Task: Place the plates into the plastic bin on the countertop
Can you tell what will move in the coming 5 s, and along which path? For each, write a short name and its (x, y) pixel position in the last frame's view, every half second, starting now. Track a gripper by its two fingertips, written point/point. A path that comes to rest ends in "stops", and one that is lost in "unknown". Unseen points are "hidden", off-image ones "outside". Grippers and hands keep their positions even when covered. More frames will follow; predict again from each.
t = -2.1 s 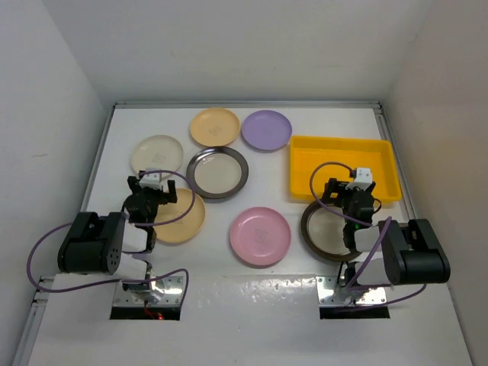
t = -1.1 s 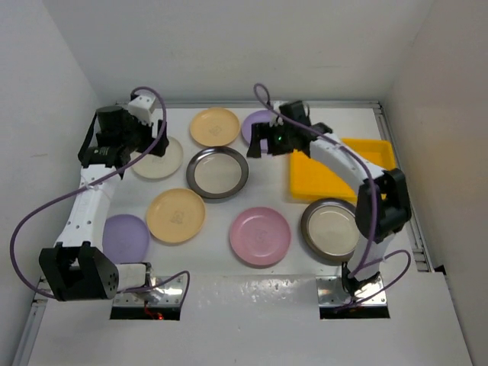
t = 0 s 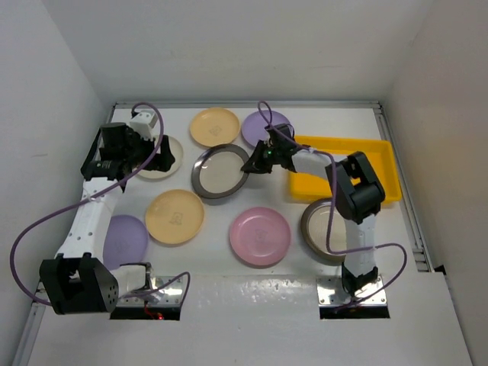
dark-rimmed metal plate: (220, 171) (312, 130) (338, 165) (339, 169) (340, 169) (341, 157) (342, 152) stops
dark-rimmed metal plate: (335, 230) (335, 230) (335, 230) (335, 230) (335, 230) (328, 212) (327, 203) (313, 181) (347, 139) (345, 149) (343, 149)
yellow plastic bin: (345, 169) (345, 169) (345, 169) (345, 169) (345, 169) (344, 156) (344, 152) stops
robot's left gripper: (152, 154)/(174, 158) (153, 153)/(175, 157) (153, 152)/(175, 157) (154, 151)/(176, 156) (168, 154)/(189, 162) (169, 159)/(191, 169) (177, 160)/(197, 173) (177, 160)/(197, 173) (173, 157)/(193, 169) (168, 157)/(188, 167) (168, 157)/(188, 167)
robot's right gripper: (243, 168)/(244, 169) (351, 141)/(351, 142) (357, 176)/(357, 177) (362, 161)/(379, 180) (361, 231)/(372, 255) (350, 228)/(350, 229) (345, 221)/(345, 222) (334, 189)/(335, 190) (366, 150)/(366, 151) (357, 143)/(371, 163) (323, 141)/(345, 144)

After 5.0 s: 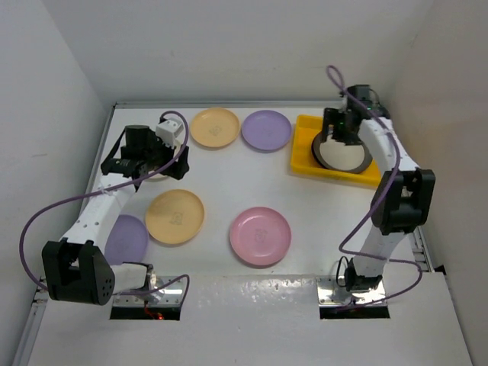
dark-rimmed metal plate: (342, 152) (342, 152) (343, 159) (345, 174) (341, 170) stops
dark-rimmed metal plate: (343, 149) (343, 149) (344, 157) (346, 173) (341, 169) stops
yellow plastic bin: (344, 151) (344, 150) (346, 158) (348, 174) (345, 170) stops
pink plate: (260, 236) (260, 236) (260, 236) (260, 236) (260, 236) (260, 236) (260, 237) (271, 216) (319, 155) (337, 171) (340, 169)
robot's left gripper: (168, 157)/(188, 167) (167, 160)/(188, 170) (166, 161)/(187, 172) (165, 163)/(186, 174) (165, 164)/(186, 175) (163, 163)/(185, 174) (157, 168)/(180, 179) (156, 172)/(179, 183) (158, 173)/(181, 183) (162, 168)/(184, 178) (161, 180)/(179, 187)
robot's right gripper: (323, 141)/(345, 144) (286, 158)/(300, 156) (298, 182)/(301, 182) (295, 194)/(298, 193) (297, 193)/(300, 192) (281, 181)/(302, 177) (282, 237)/(301, 237) (283, 236)/(283, 236) (352, 172)/(353, 172) (352, 175)/(367, 190) (310, 151)/(334, 154)

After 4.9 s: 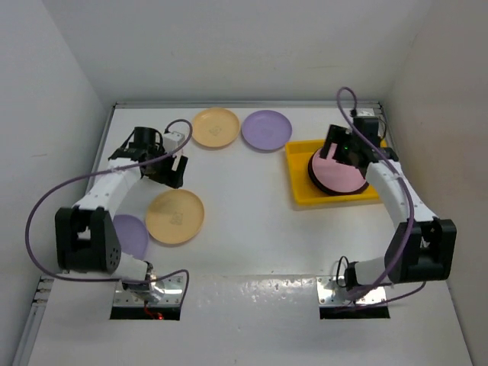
orange plate: (175, 217) (175, 217) (199, 198) (258, 169) (318, 140) (338, 162) (340, 169) stops
purple plate: (119, 244) (119, 244) (119, 244) (119, 244) (119, 244) (119, 244) (123, 241) (138, 230) (181, 191) (220, 171) (261, 161)
robot's left gripper: (162, 176)/(182, 184) (153, 210)/(163, 213) (180, 186)/(180, 186) (193, 169)/(194, 170) (140, 166)/(162, 173) (94, 201)/(121, 205) (83, 239)/(110, 240) (112, 238)/(112, 238) (172, 171)/(172, 171) (182, 166)/(185, 167) (157, 155)/(178, 163)
robot's right gripper: (323, 152)/(347, 159) (276, 167)/(290, 164) (242, 188)/(259, 181) (238, 183)/(239, 183) (331, 155)/(332, 156) (345, 177)/(355, 188) (349, 164)/(369, 175) (314, 156)/(334, 158) (225, 173)/(242, 168) (233, 171)/(234, 171) (332, 153)/(333, 153)

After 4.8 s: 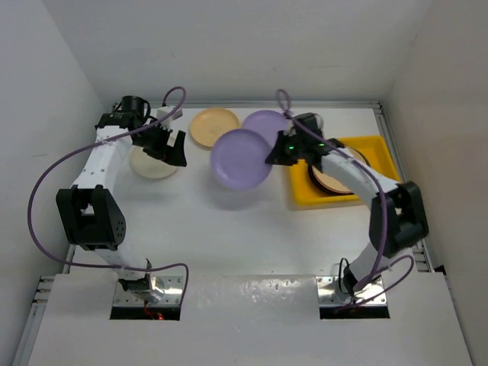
purple plate: (242, 159) (291, 163) (340, 168) stops
purple plate: (267, 130) (267, 130) (267, 130) (267, 130) (263, 129) (298, 122) (339, 139) (341, 165) stops
cream plate: (157, 157) (157, 157) (157, 157) (157, 157) (157, 157) (157, 157) (157, 157) (156, 156) (161, 163) (184, 175) (208, 178)
orange plate: (215, 127) (215, 127) (215, 127) (215, 127) (210, 127) (205, 127) stops
robot's left gripper: (169, 156)/(187, 164) (153, 159)/(175, 165) (153, 159)/(174, 166) (137, 142)/(159, 150) (133, 151)/(155, 156) (133, 152)/(155, 156) (106, 122)/(132, 125) (113, 156)/(138, 156) (140, 158)/(140, 158) (176, 161)/(176, 161) (189, 162)/(189, 162)
robot's right gripper: (268, 160)/(269, 160) (357, 170)/(358, 171) (358, 152)/(377, 165) (300, 99)/(314, 104) (283, 130)/(285, 131) (310, 117)/(310, 117) (364, 174)/(364, 174) (356, 166)/(376, 181) (351, 149)/(376, 158) (237, 157)/(256, 152) (233, 170)/(233, 170)

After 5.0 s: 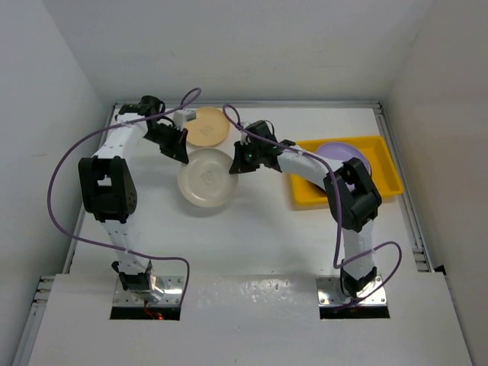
cream plate: (208, 178) (312, 128) (340, 158) (343, 165) stops
orange plate: (205, 127) (205, 127) (205, 127) (211, 130) (218, 132) (226, 144) (233, 154) (235, 156) (304, 141) (338, 146) (344, 162)
robot's left gripper: (189, 162)/(189, 162) (171, 149)/(188, 157) (168, 137)/(189, 138) (179, 132)/(194, 132) (200, 138)/(200, 138) (215, 131)/(215, 131) (215, 136)/(215, 136) (221, 138)/(221, 138) (204, 126)/(222, 136) (201, 127)/(219, 136) (198, 127)/(216, 136)
robot's right gripper: (233, 170)/(233, 170) (328, 137)/(329, 137) (360, 170)/(367, 178) (361, 170)/(378, 181) (333, 148)/(354, 152) (258, 148)/(275, 148) (277, 139)/(293, 141) (258, 157)/(261, 157) (317, 142)/(318, 142) (365, 168)/(372, 174) (367, 164)/(388, 180)

